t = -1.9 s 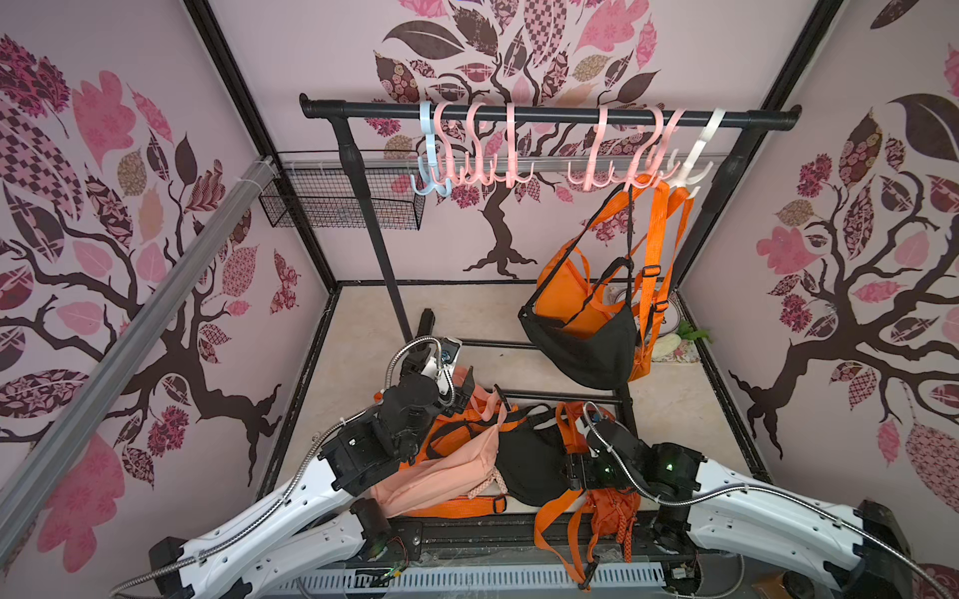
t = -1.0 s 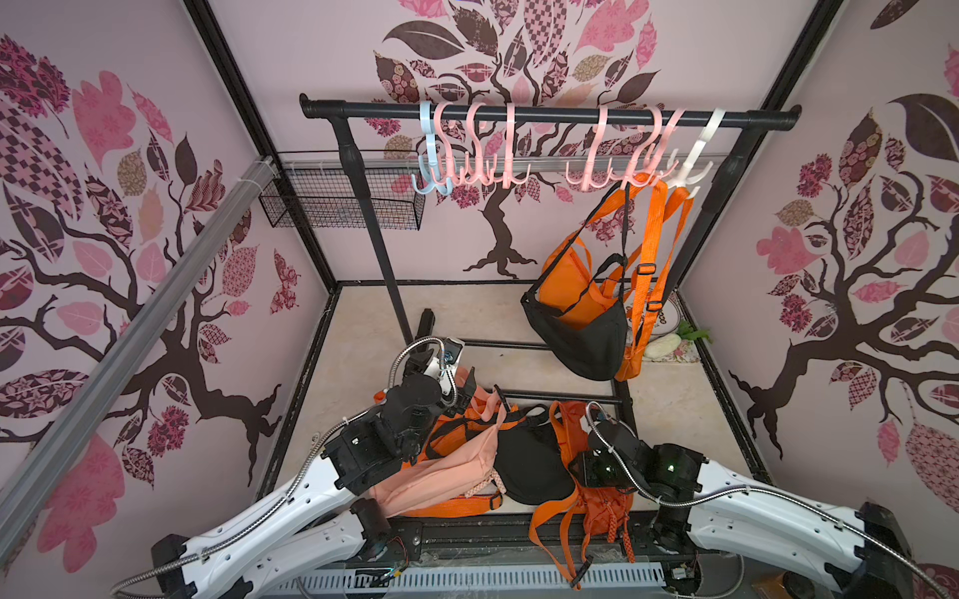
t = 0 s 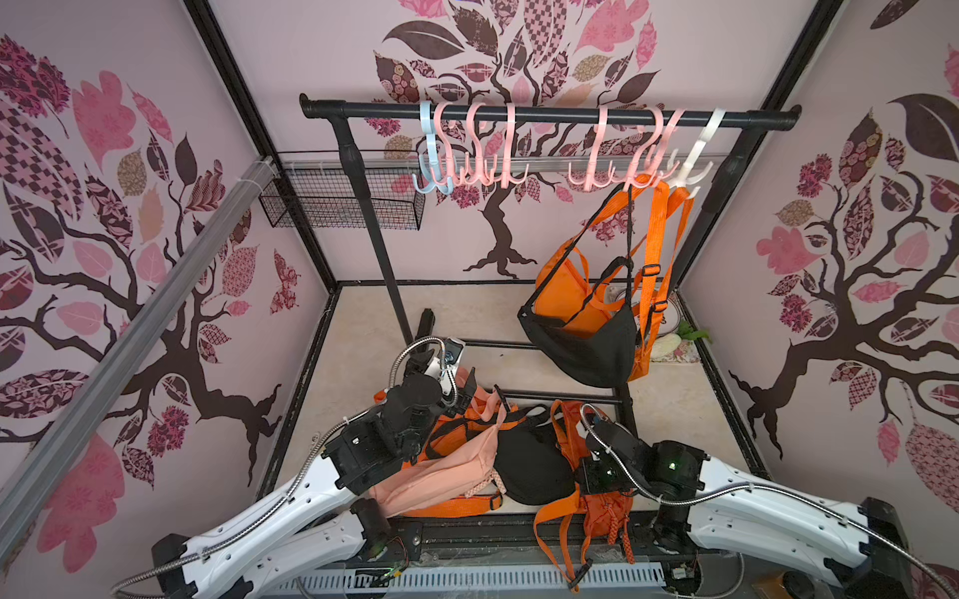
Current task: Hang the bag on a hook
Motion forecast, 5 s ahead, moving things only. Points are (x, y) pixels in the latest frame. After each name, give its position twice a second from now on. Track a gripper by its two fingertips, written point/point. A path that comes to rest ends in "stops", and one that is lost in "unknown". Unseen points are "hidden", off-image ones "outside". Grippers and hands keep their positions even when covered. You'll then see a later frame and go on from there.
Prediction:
dark orange waist bag: (593, 479) (598, 485) (600, 487) (596, 488) (591, 494) (588, 498) (584, 492) (571, 473) (550, 424) (541, 350) (556, 309)
robot's left gripper: (435, 349)/(472, 368) (463, 371)/(493, 403) (509, 409)/(528, 450) (519, 406)/(539, 446) (528, 394)/(548, 429) (551, 424)/(558, 442) (547, 405)/(547, 405) (533, 383)/(533, 384) (525, 334)/(525, 334) (513, 229)/(513, 229) (533, 197)/(533, 197)
robot's right gripper: (574, 478)/(574, 478) (560, 432)/(560, 432) (563, 403)/(563, 403) (552, 408)/(552, 408) (552, 435)/(552, 435) (554, 442)/(554, 442) (566, 448)/(568, 435) (560, 449)/(561, 449) (601, 375)/(602, 375) (592, 226)/(592, 226) (604, 155)/(604, 155)

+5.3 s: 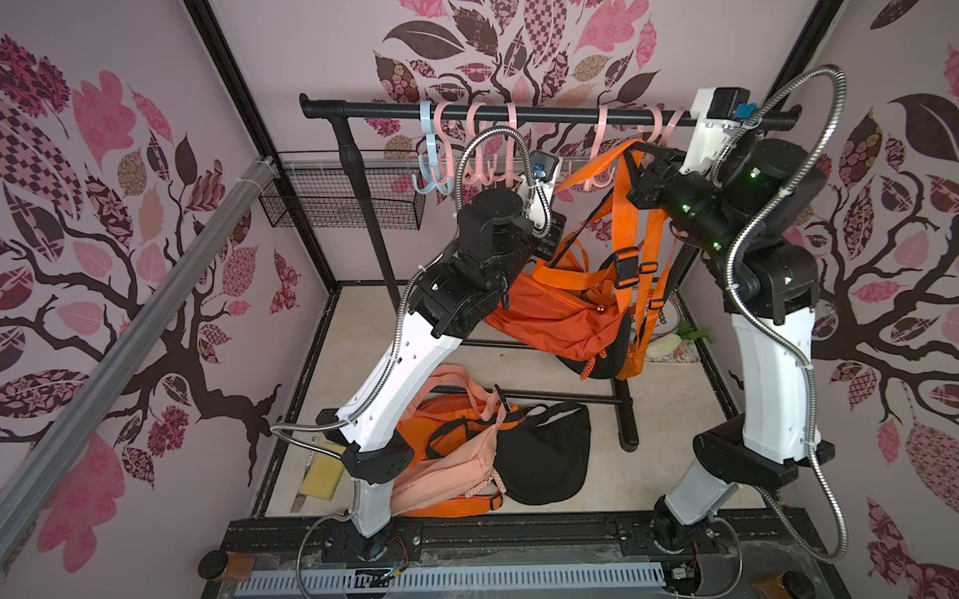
dark orange waist bag: (565, 294) (556, 305) (551, 311) (551, 315) (549, 313) (546, 305) stops
robot's left gripper: (545, 194)/(545, 194) (535, 205)/(535, 205) (538, 214)/(538, 214) (544, 227)/(545, 227) (535, 235)/(552, 244) (504, 242)/(545, 265) (444, 303)/(489, 325) (429, 338)/(471, 355) (429, 341)/(471, 358) (404, 345)/(450, 355) (379, 361)/(426, 365)
robot's right gripper: (628, 142)/(628, 142) (608, 161)/(608, 161) (608, 174)/(608, 174) (598, 183)/(602, 184) (602, 189)/(615, 189) (621, 198)/(647, 192) (623, 218)/(634, 208) (615, 172)/(618, 188) (636, 140)/(624, 155) (587, 311)/(595, 285) (524, 420)/(544, 387)

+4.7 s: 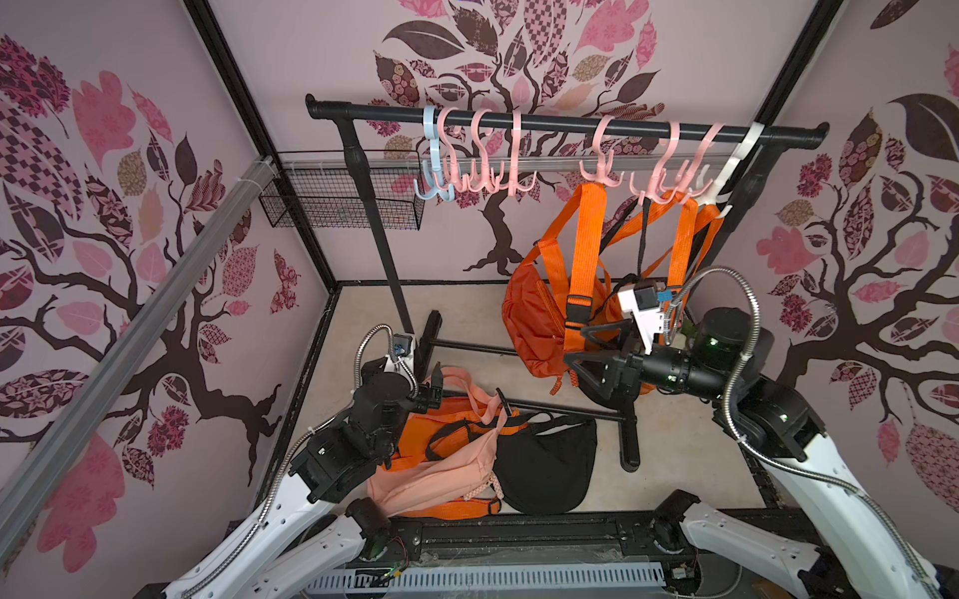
pink waist bag: (442, 467) (442, 467) (442, 467) (442, 467) (441, 474) (441, 481) (441, 483) stops
robot's left gripper: (391, 354)/(437, 363) (356, 364)/(406, 361) (327, 372)/(378, 360) (330, 371)/(381, 361) (355, 364)/(405, 365) (417, 364)/(452, 381) (429, 376)/(459, 403) (459, 404)/(468, 415) (464, 406)/(474, 416) (459, 409)/(459, 409) (458, 413)/(458, 413)
robot's right gripper: (565, 358)/(580, 330) (494, 452)/(514, 420) (441, 406)/(463, 382) (460, 397)/(470, 387) (460, 374)/(460, 373) (464, 362)/(464, 362) (467, 371)/(467, 370) (469, 386)/(469, 386) (469, 392)/(469, 392) (473, 396)/(473, 396) (482, 422)/(482, 421)

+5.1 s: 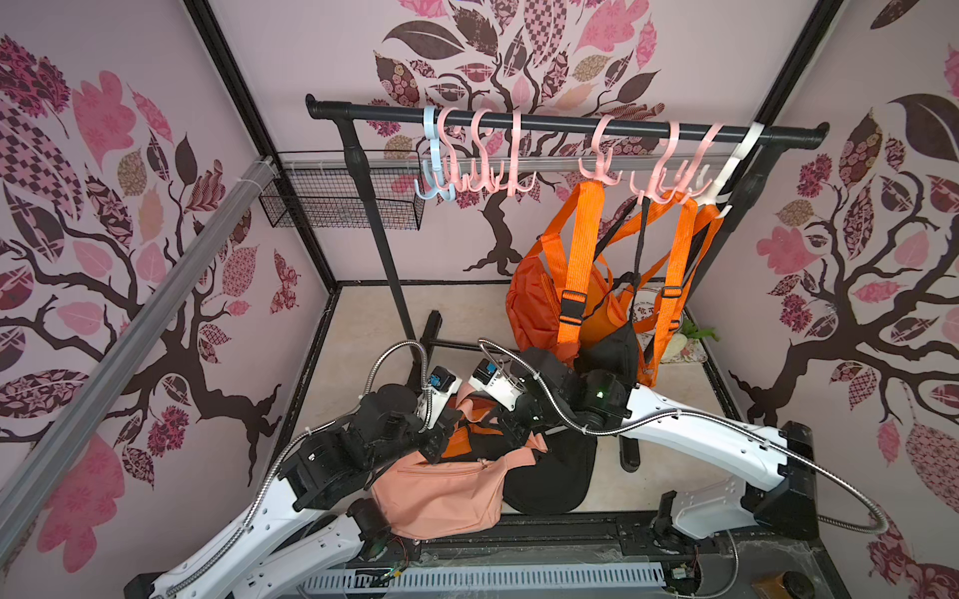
pink waist bag: (447, 487) (445, 491) (534, 437) (490, 389) (510, 333) (514, 314) (510, 319) (494, 316) (511, 326) (485, 314) (492, 307)
robot's left gripper: (459, 413)/(459, 413) (464, 402)/(464, 402) (465, 358)/(465, 358) (483, 262)/(483, 262) (482, 194)/(482, 194) (496, 192)/(496, 192) (503, 207)/(504, 208) (507, 225)/(507, 225) (511, 222)/(511, 222) (495, 229)/(517, 240) (466, 229)/(502, 247)
robot's right gripper: (482, 424)/(482, 423) (485, 436)/(485, 436) (506, 364)/(506, 363) (516, 261)/(516, 261) (527, 185)/(527, 185) (530, 173)/(530, 173) (521, 201)/(521, 201) (529, 218)/(529, 218) (528, 203)/(528, 203) (522, 223)/(523, 222) (523, 236)/(534, 229)

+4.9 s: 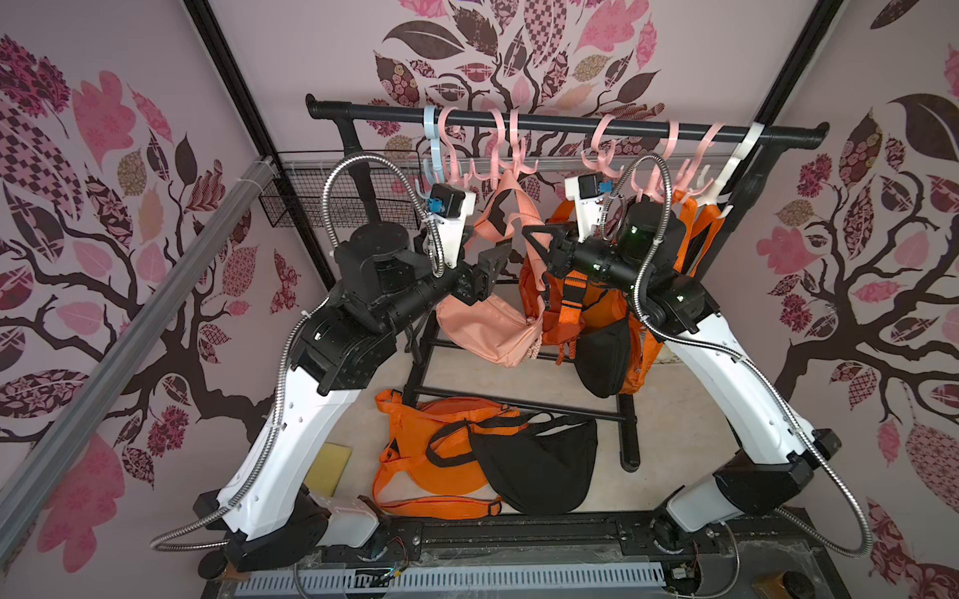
pink waist bag: (491, 307) (492, 306) (493, 304) (493, 304) (492, 306) (496, 299) (514, 295) (512, 313) stops
pink plastic hook: (517, 148) (521, 150) (526, 152) (527, 153) (528, 152) (530, 148) (559, 148) stops
robot's left gripper: (473, 227)/(507, 245) (465, 234)/(500, 252) (465, 233)/(500, 250) (438, 246)/(475, 261) (416, 265)/(454, 279) (415, 270)/(452, 284) (414, 272)/(451, 285) (411, 276)/(449, 290) (403, 323)/(447, 337) (385, 353)/(432, 363) (385, 357)/(432, 366)
robot's right gripper: (524, 228)/(525, 228) (524, 238)/(543, 223) (560, 239)/(585, 213) (517, 238)/(538, 218) (507, 233)/(516, 225) (521, 232)/(521, 232) (567, 221)/(567, 221) (558, 237)/(575, 232) (605, 293)/(632, 263) (530, 430)/(551, 408) (518, 435)/(542, 412)

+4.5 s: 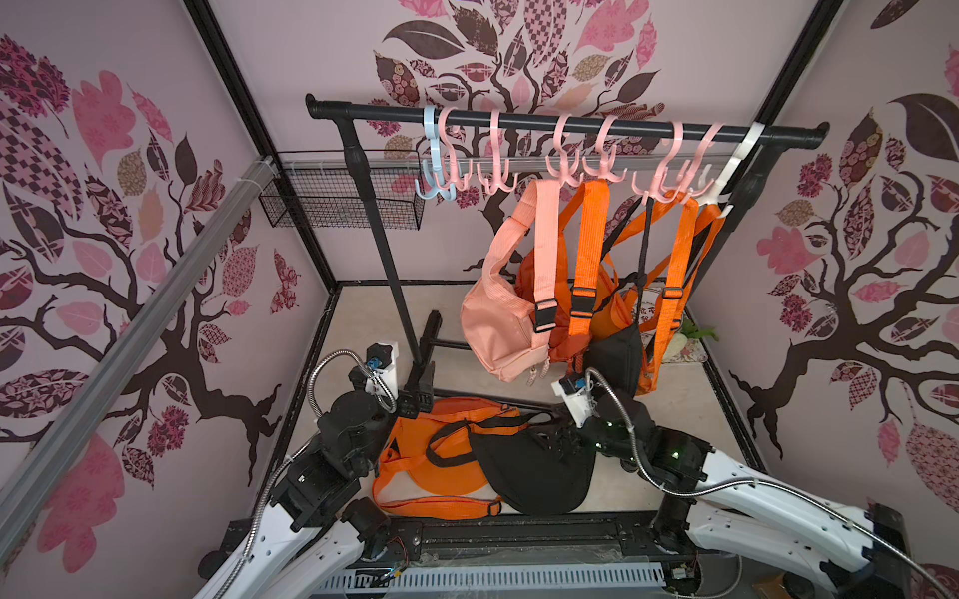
black crescent bag: (533, 464) (533, 464) (533, 464) (533, 464) (533, 464) (532, 470) (529, 482) (528, 490) stops
robot's right gripper: (530, 429)/(551, 408) (518, 435)/(542, 412) (514, 429)/(525, 417) (509, 427)/(523, 410) (509, 421)/(514, 415) (517, 415)/(518, 413) (501, 443)/(503, 441) (497, 463)/(505, 449) (503, 467)/(513, 449) (490, 484)/(497, 463) (492, 477)/(499, 459)

